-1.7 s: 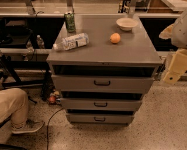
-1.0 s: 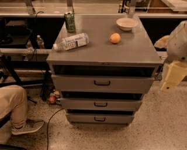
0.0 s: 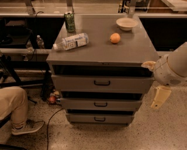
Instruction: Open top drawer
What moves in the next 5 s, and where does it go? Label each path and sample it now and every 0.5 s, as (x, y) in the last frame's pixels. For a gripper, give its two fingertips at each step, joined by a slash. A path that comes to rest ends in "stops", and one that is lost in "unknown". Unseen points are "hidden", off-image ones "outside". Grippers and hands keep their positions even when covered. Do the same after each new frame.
robot gripper with yellow fingers: (142, 65)/(154, 108) (141, 69)/(152, 109) (139, 72)/(150, 110) (138, 73)/(147, 110) (136, 71)/(145, 106) (136, 71)/(142, 105) (135, 71)/(140, 104) (133, 70)/(138, 103) (131, 71)/(136, 102) (131, 76)/(134, 98) (130, 80)/(133, 94)

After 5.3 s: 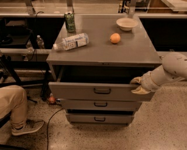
gray top drawer: (103, 84) (103, 88) (103, 90) (103, 91) (103, 91) (103, 94) stops
robot gripper with yellow fingers: (130, 83)/(131, 91) (132, 90)/(133, 97) (134, 95)/(135, 102) (134, 95)/(135, 102) (134, 96)/(136, 103) (136, 102)/(137, 109) (137, 104)/(138, 111) (137, 104)/(138, 111) (136, 104)/(138, 111) (136, 104)/(138, 112) (136, 104)/(137, 113)

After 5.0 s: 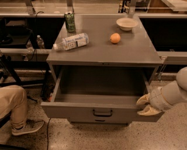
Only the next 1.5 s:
robot gripper with yellow fingers: (136, 104)/(137, 113) (135, 95)/(147, 125) (138, 89)/(153, 127) (141, 86)/(157, 125)

